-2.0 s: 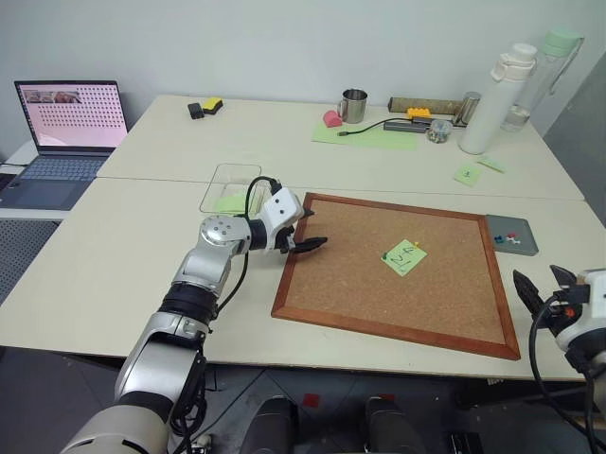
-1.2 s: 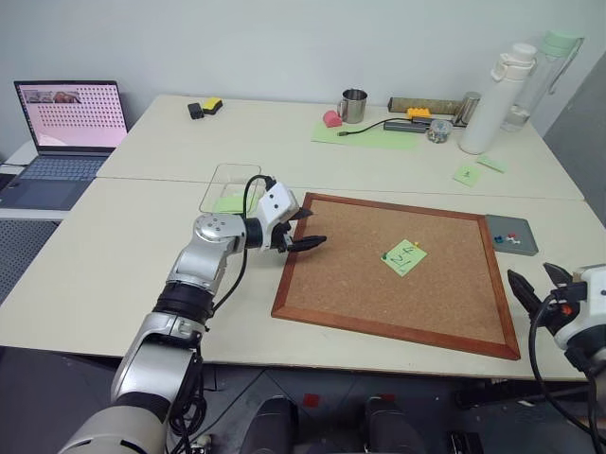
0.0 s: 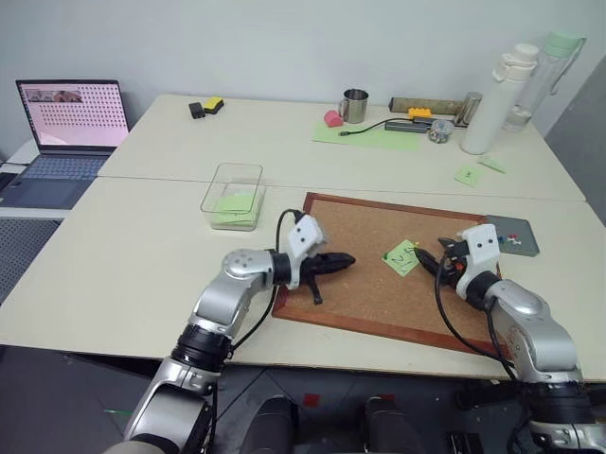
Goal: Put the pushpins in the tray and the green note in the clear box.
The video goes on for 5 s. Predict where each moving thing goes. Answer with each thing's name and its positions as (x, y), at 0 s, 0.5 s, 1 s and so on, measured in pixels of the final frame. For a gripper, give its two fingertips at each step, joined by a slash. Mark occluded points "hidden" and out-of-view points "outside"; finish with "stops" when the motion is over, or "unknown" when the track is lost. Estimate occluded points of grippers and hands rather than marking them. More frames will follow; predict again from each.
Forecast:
yellow pushpin: (416, 244) (416, 244) (414, 244) hidden hidden hidden hidden (503, 237) stops
left gripper: (355, 261)/(353, 258) (358, 278)/(356, 275) (358, 279)/(356, 276) (358, 280)/(356, 278) (355, 281)/(353, 279) (353, 282)/(351, 279) stops
right gripper: (415, 249)/(438, 238) (401, 243)/(421, 236) (408, 239)/(416, 236) (433, 234)/(436, 232) (484, 226)/(486, 224) (503, 223)/(509, 221) (500, 216)/(515, 215) (497, 210)/(521, 209) (424, 248)/(444, 238) (380, 274)/(397, 262) (388, 270)/(392, 265)

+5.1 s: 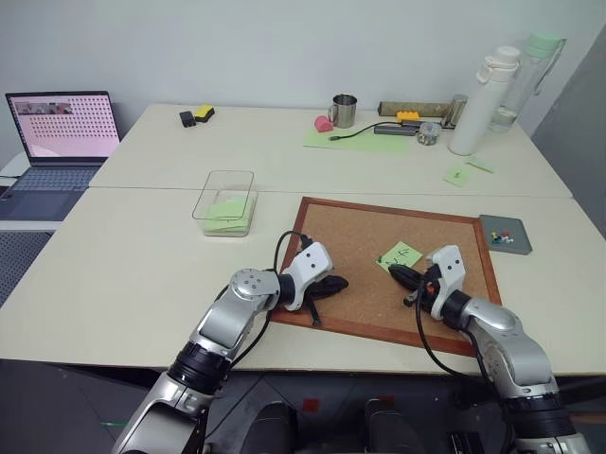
white pushpin: (392, 269) (441, 214) hidden (492, 232) (490, 232) (490, 232) (490, 232) (491, 232) (497, 233) stops
green pushpin: (380, 258) (379, 258) (378, 258) (378, 258) (378, 258) (380, 258) (378, 257) (378, 254) (389, 253) (386, 263) (362, 270)
green note with numbers: (400, 259) (398, 257) (397, 257) (396, 257) (397, 257) (398, 257) (397, 257) (398, 254) (411, 246) (409, 239) (383, 236)
left gripper: (348, 284)/(347, 281) (347, 284)/(346, 281) (345, 285)/(343, 282) (343, 286)/(341, 283) (344, 286)/(342, 283) (344, 286)/(342, 283) (344, 286)/(342, 283) (346, 282)/(344, 279) (359, 261)/(357, 258) (382, 240)/(380, 238) (394, 244)/(391, 242)
right gripper: (389, 270)/(391, 266) (439, 213)/(441, 210) (500, 223)/(506, 222) (500, 206)/(520, 209) (481, 211)/(503, 209) (381, 253)/(398, 240) (371, 258)/(383, 249) (374, 254)/(376, 251) (385, 253)/(387, 249) (383, 266)/(383, 260) (359, 273)/(358, 267)

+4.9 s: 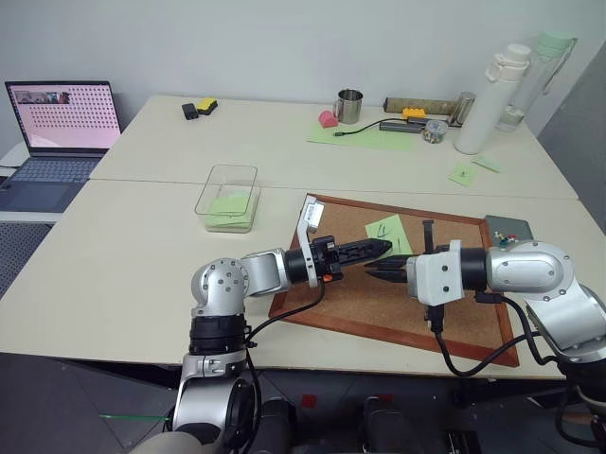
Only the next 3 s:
green pushpin: (367, 269) (363, 267) (365, 264) hidden hidden (519, 242) hidden
green note with numbers: (389, 238) (373, 239) (362, 242) (403, 236) (414, 251) (410, 255) (321, 173)
left gripper: (392, 245)/(389, 243) (382, 244)/(380, 241) (367, 243)/(365, 240) (407, 239)/(405, 236) (415, 254)/(413, 252) (413, 258)/(411, 255) (325, 177)/(322, 174)
right gripper: (365, 271)/(365, 266) (361, 271)/(360, 264) (363, 268)/(362, 261) (478, 199)/(481, 195) (524, 221)/(526, 218) (516, 212)/(532, 216) (439, 211)/(456, 199)

